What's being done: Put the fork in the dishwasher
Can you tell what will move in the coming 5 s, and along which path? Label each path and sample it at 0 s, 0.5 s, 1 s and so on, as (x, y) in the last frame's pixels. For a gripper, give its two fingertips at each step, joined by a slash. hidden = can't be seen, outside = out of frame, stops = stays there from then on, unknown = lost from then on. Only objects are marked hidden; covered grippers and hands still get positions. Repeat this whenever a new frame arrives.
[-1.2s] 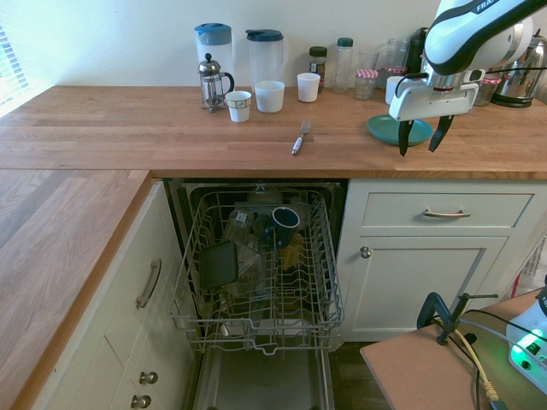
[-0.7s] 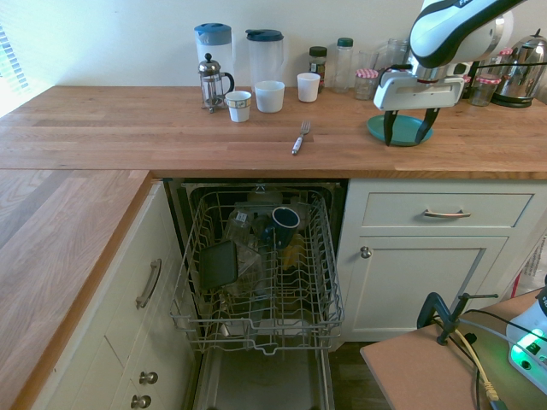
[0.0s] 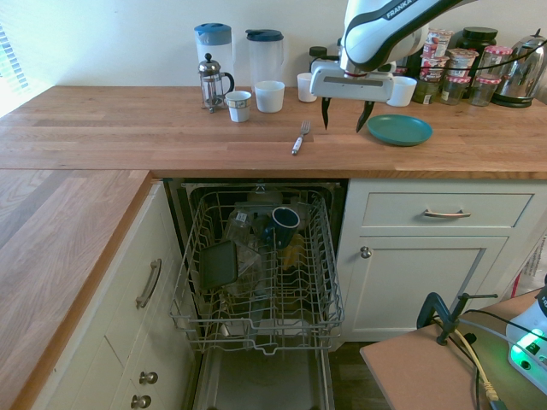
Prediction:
fork with white handle: (301, 138) (301, 138) (301, 138) (301, 138) (301, 138) (301, 138) (302, 138) (300, 138) (293, 139) (293, 151) (300, 179)
robot gripper: (326, 129)/(357, 132) (302, 126)/(332, 131) (297, 129)/(326, 136) (294, 132)/(319, 138) (295, 135)/(314, 139) (296, 137)/(310, 140) (299, 139)/(306, 141) (299, 139)/(302, 141) (292, 140)/(296, 142) (291, 152)/(296, 153) (297, 180)/(303, 181)

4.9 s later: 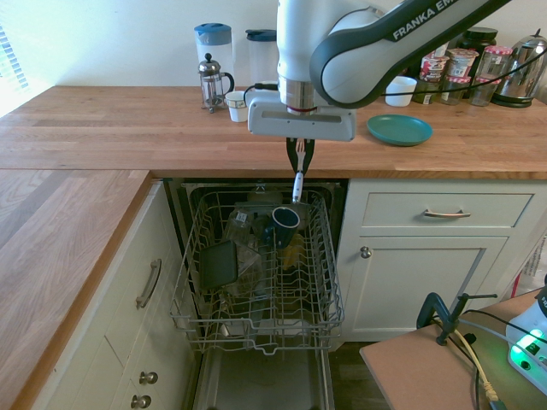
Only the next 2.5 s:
fork with white handle: (299, 173) (302, 220) (300, 251) (297, 266) (294, 276) (286, 290)
robot gripper: (297, 174)/(303, 175) (300, 219)/(305, 219) (298, 250)/(304, 250) (294, 265)/(300, 265) (291, 274)/(298, 274) (285, 275)/(299, 274)

